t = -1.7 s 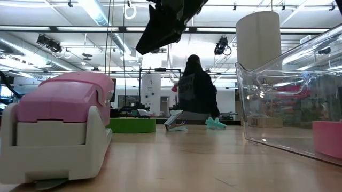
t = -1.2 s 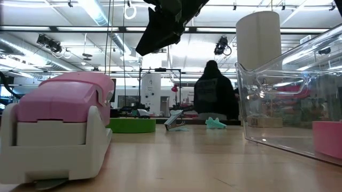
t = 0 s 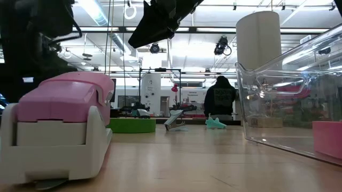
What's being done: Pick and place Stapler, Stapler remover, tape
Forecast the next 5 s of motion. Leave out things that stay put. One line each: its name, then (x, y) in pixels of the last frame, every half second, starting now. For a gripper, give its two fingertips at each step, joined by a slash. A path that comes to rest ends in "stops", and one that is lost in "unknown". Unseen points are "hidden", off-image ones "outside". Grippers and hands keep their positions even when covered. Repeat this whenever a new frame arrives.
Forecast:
robot's left gripper: (26, 117)/(41, 117) (34, 120)/(40, 120) (40, 120)/(40, 120) (53, 85)/(53, 85) (15, 37)/(15, 37) outside outside outside (79, 71)/(77, 72) (113, 81)/(109, 82) (116, 108)/(111, 109)
robot's right gripper: (130, 44)/(133, 46) (130, 43)/(133, 46) (130, 43)/(133, 46) (129, 43)/(133, 45) (133, 46)/(136, 49) (134, 48)/(137, 50) (133, 48)/(137, 50) (133, 48)/(137, 50) (137, 51)/(140, 54) (142, 52)/(143, 55) (161, 69)/(161, 70)

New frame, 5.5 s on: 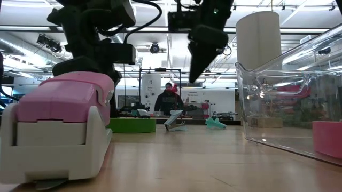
green tape roll: (131, 126) (131, 126) (130, 126) (124, 124) (127, 103) (128, 59) (132, 38) (138, 27) (142, 25) (146, 27) (151, 35)
robot's left gripper: (114, 116)/(109, 118) (116, 113)/(109, 114) (112, 117)/(105, 118) (114, 130)/(109, 132) (122, 109)/(120, 109) (135, 59)/(136, 59) (143, 34)/(145, 35) (147, 29)/(149, 29) (153, 25)/(156, 25) (153, 26)/(156, 26) (143, 16)/(150, 18)
robot's right gripper: (192, 83)/(192, 82) (209, 81)/(209, 79) (210, 76)/(210, 77) (204, 73)/(205, 74) (199, 69)/(200, 71) (158, 22)/(162, 28) (151, 15)/(160, 29) (149, 2)/(158, 20) (151, 6)/(160, 21) (152, 9)/(154, 14) (160, 18)/(162, 22)

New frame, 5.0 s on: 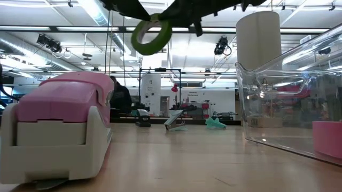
green tape roll: (151, 35) (214, 33) hidden hidden hidden hidden hidden hidden hidden (340, 76) (340, 76)
robot's left gripper: (143, 16)/(150, 18) (135, 1)/(140, 2) outside outside outside outside outside outside outside (121, 55)/(106, 57) (123, 42)/(106, 42)
robot's right gripper: (160, 18)/(162, 22) (217, 13)/(219, 17) outside outside outside outside outside outside outside outside outside

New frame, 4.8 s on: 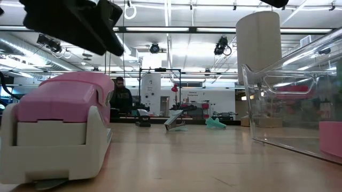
large pink and white stapler: (58, 128) (58, 128) (58, 128) (58, 128) (58, 128) (58, 128) (58, 128) (77, 117) (121, 90) (165, 63) (181, 53)
robot's left gripper: (121, 53)/(105, 52) (101, 57)/(76, 68) (100, 31)/(78, 38) (124, 42)/(102, 49) (118, 32)/(93, 31) (110, 43)/(69, 46) (111, 77)/(58, 87) (126, 106)/(87, 115) (109, 110)/(85, 113) (140, 80)/(125, 81) (167, 43)/(162, 42)
robot's right gripper: outside outside outside outside outside outside outside outside outside outside/(232, 7) (214, 16)/(216, 26)

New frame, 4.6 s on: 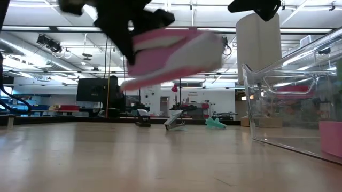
large pink and white stapler: (174, 58) (183, 52) (193, 46) (197, 45) (198, 45) (234, 40) (278, 33) (322, 27) hidden hidden hidden
robot's left gripper: (146, 66)/(133, 66) (167, 44)/(162, 42) (171, 48)/(168, 48) (171, 48)/(168, 48) (175, 45)/(172, 45) (176, 45)/(173, 45) (158, 42)/(155, 43) (150, 30)/(149, 28) (148, 29)/(149, 25) (151, 23)/(152, 15) (155, 11)/outside
robot's right gripper: outside/(230, 10) (213, 18)/(214, 29) (203, 17)/(205, 30) (201, 33)/(204, 42) (195, 43)/(198, 50) (198, 44)/(199, 48) (256, 39)/(257, 44) outside outside outside outside

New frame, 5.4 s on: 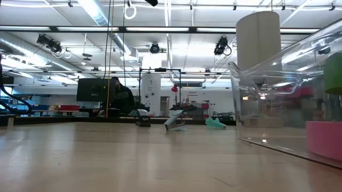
robot's left gripper: (156, 5)/outside (156, 5)/outside (157, 5)/outside (158, 14)/(159, 10) (137, 80)/(148, 79) (143, 89)/(155, 86) (143, 112)/(156, 110) (149, 112)/(162, 108) (132, 110)/(145, 109) (139, 110)/(152, 108) (146, 109)/(157, 106)
robot's right gripper: outside outside outside outside/(314, 7) outside outside outside stops

